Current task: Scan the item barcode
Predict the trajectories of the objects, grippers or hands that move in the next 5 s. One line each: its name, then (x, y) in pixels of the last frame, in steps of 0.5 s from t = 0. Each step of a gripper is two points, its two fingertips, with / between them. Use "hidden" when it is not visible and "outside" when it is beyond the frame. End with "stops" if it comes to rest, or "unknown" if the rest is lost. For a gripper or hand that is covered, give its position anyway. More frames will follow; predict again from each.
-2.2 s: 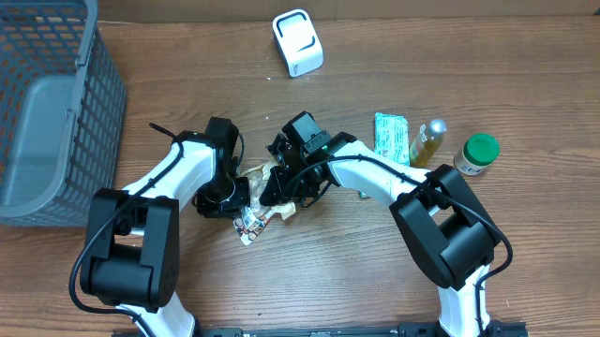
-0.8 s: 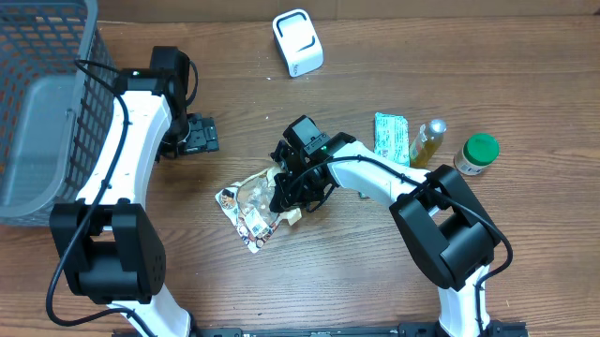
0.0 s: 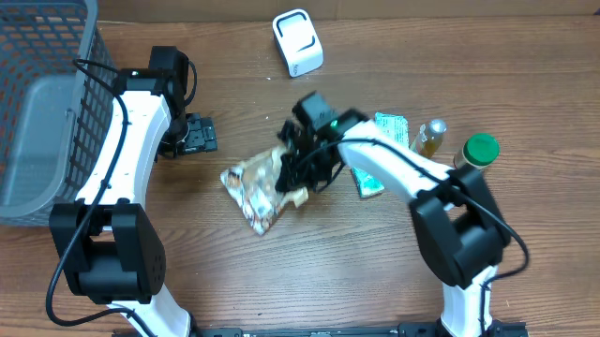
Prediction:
beige and brown snack pouch: (264, 185) (264, 97) (264, 40) (270, 21) (279, 14) (289, 6) (276, 11) (269, 16) (271, 21) (274, 20) (282, 29)
robot's right gripper: (280, 185)/(280, 185) (289, 93)/(289, 93) (292, 55)/(292, 55) (290, 22)/(290, 22) (291, 14)/(291, 14) (300, 11)/(300, 11) (293, 30)/(293, 30) (292, 27)/(292, 27) (290, 36)/(290, 36) (289, 42)/(289, 42) (311, 38)/(311, 38)

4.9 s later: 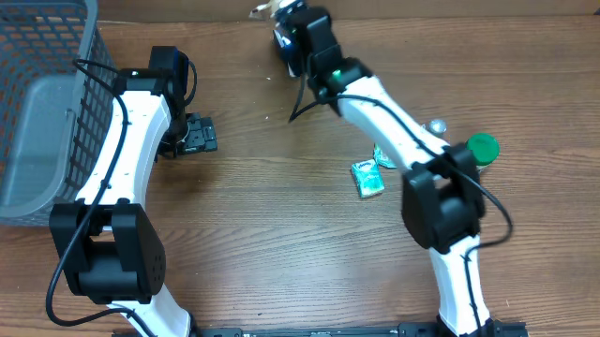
beige and brown snack pouch: (277, 9) (300, 108) (296, 152) (293, 160) stops
robot's right gripper: (304, 34)/(304, 34) (313, 120)/(314, 120) (318, 143)/(349, 139) (329, 133)/(371, 129) (331, 133)/(372, 128) (331, 132)/(372, 128) (330, 132)/(372, 128) (330, 95)/(379, 91) (354, 79)/(411, 73) (416, 114)/(481, 104) (438, 192)/(493, 187)

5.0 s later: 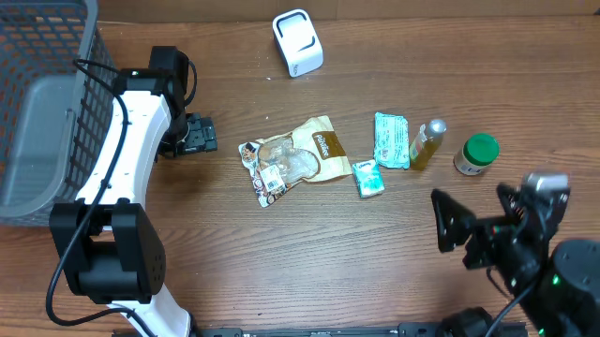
robot's right gripper: (438, 192)/(493, 187) (442, 232)/(493, 224) (433, 222)/(481, 214) (453, 193)/(506, 174) (438, 192)/(489, 173) (412, 194)/(453, 186) (416, 193)/(464, 185) stops

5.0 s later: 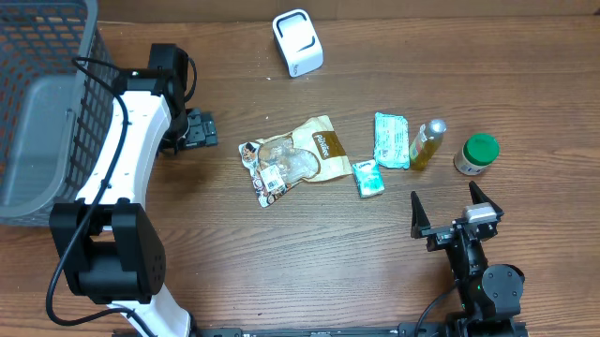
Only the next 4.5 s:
robot's left gripper: (160, 150)/(206, 142) (183, 175)/(224, 165) (189, 194)/(229, 185) (185, 198)/(225, 190) (175, 200)/(219, 195) (169, 204)/(215, 202) (152, 198)/(202, 196) stops

